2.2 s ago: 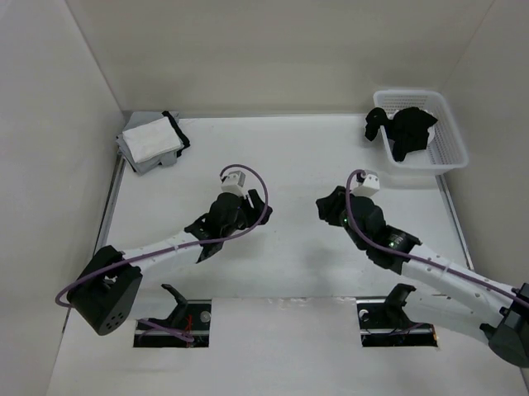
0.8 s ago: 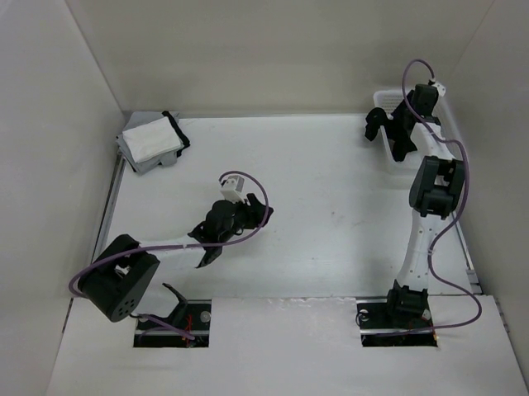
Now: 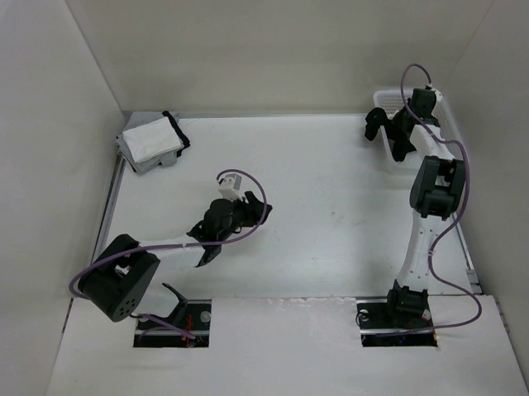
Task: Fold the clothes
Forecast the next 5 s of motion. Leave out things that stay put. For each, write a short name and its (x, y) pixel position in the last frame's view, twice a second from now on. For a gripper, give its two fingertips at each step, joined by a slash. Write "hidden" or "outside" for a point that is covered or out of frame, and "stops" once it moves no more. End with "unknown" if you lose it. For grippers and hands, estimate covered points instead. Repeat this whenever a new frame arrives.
black tank top: (403, 130) (405, 125) (346, 159) (303, 222) (296, 229) (299, 223) (299, 225) (299, 225) (299, 213) (293, 163) (276, 127)
robot's left gripper: (259, 206)/(271, 206) (259, 205)/(271, 205) (246, 196)/(257, 195) (211, 198)/(220, 192) (248, 219)/(255, 217) (276, 225)/(285, 221) (287, 219)/(292, 214) (286, 214)/(290, 210) (286, 213)/(287, 211) (242, 119)/(243, 117) (201, 104)/(202, 103)
robot's right gripper: (398, 121)/(398, 121) (412, 97)/(412, 97) (432, 26)/(432, 26) (315, 90)/(315, 90) (293, 120)/(293, 120) (315, 141)/(315, 141) (325, 151)/(325, 151) (329, 153)/(329, 153) (329, 155)/(329, 155) (332, 74)/(332, 74) (344, 103)/(344, 103)

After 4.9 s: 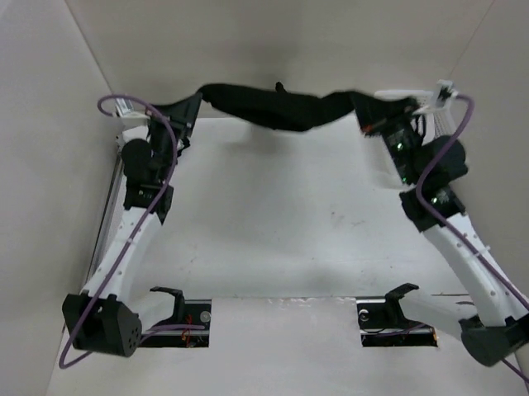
black tank top: (278, 107) (273, 176) (271, 178) (271, 178) (271, 178) (271, 178) (270, 179) (256, 182) (252, 182) (255, 181) (259, 181)
robot's left gripper: (200, 94)/(200, 93) (222, 219)/(223, 217) (204, 218)/(208, 213) (208, 240)/(218, 234) (207, 230)/(215, 225) (213, 221)/(215, 220) (202, 212)/(203, 210) (178, 209)/(179, 207) (183, 208)/(184, 207) (183, 206)/(184, 205) (188, 204)/(189, 203)
robot's right gripper: (350, 89)/(350, 89) (325, 234)/(325, 234) (334, 235)/(339, 239) (324, 240)/(329, 242) (322, 237)/(328, 240) (322, 238)/(330, 241) (320, 237)/(327, 238) (311, 240)/(323, 242) (289, 215)/(295, 216) (298, 213)/(298, 213) (306, 192)/(306, 192)

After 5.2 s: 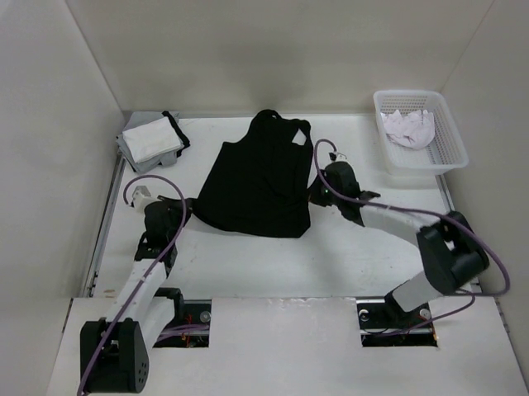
black tank top: (260, 181) (266, 194) (268, 194) (269, 191) (269, 191) (268, 189) (265, 174) (253, 194) (262, 131) (275, 125) (278, 187)
robot's left gripper: (187, 201)/(188, 199) (185, 198)/(185, 197) (183, 200)/(184, 199) (188, 207)/(189, 205) (189, 209)/(190, 208) (190, 205)/(191, 204) (128, 143)/(129, 142) (131, 96)/(132, 95) (182, 83)/(182, 81) (173, 90)/(173, 88) (197, 210)/(198, 209)
robot's right gripper: (303, 195)/(303, 195) (311, 221)/(311, 221) (307, 189)/(314, 192) (303, 244)/(309, 245) (301, 240)/(303, 241) (304, 234)/(304, 234) (408, 147)/(408, 147) (371, 94)/(371, 94) (323, 69)/(323, 69) (351, 111)/(351, 111) (325, 254)/(325, 254)

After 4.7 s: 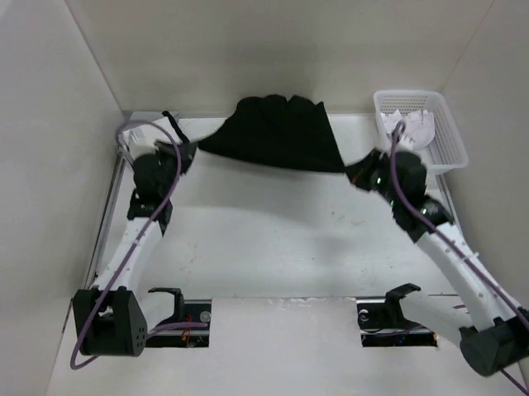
black tank top: (279, 136) (277, 210) (277, 199) (279, 158) (280, 159) (280, 159) (280, 159) (280, 159) (279, 158) (267, 185) (262, 224)
robot's left gripper: (194, 142)/(195, 140) (203, 219)/(204, 218) (203, 196)/(204, 194) (229, 104)/(232, 100) (210, 179)/(215, 172) (217, 180)/(221, 174) (219, 173)/(221, 171) (219, 173)/(220, 171) (218, 172)/(219, 171) (166, 142)/(167, 141) (190, 174)/(191, 173)
robot's right gripper: (343, 166)/(343, 166) (323, 277)/(323, 277) (334, 230)/(334, 230) (340, 131)/(340, 131) (334, 160)/(334, 160) (330, 198)/(335, 202) (327, 202)/(335, 208) (328, 197)/(331, 200) (331, 196)/(331, 196) (366, 176)/(366, 176) (337, 181)/(337, 181)

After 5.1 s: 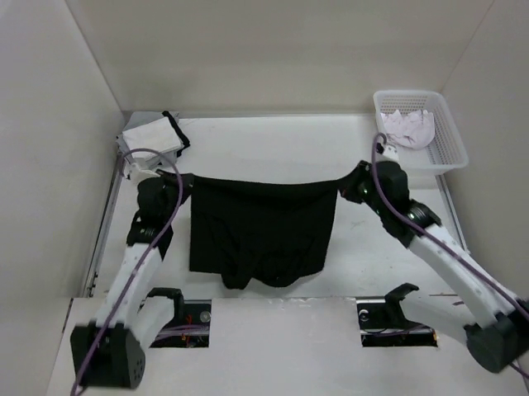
black tank top: (261, 229) (266, 192) (266, 199) (266, 201) (266, 202) (297, 202) (291, 201) (280, 204) stops
robot's left gripper: (190, 174)/(191, 173) (204, 150)/(205, 148) (194, 186)/(195, 184) (185, 204)/(187, 199) (201, 200)/(204, 195) (243, 202)/(246, 199) (234, 196)/(236, 193) (226, 200)/(229, 196) (242, 210)/(246, 207) (193, 214)/(202, 206) (198, 216)/(209, 209)
robot's right gripper: (337, 180)/(337, 180) (329, 154)/(329, 154) (333, 200)/(333, 200) (327, 217)/(336, 222) (319, 208)/(319, 208) (354, 188)/(354, 188) (281, 181)/(281, 181) (264, 194)/(268, 194) (298, 214)/(298, 214) (350, 197)/(358, 202) (350, 202)/(358, 207)

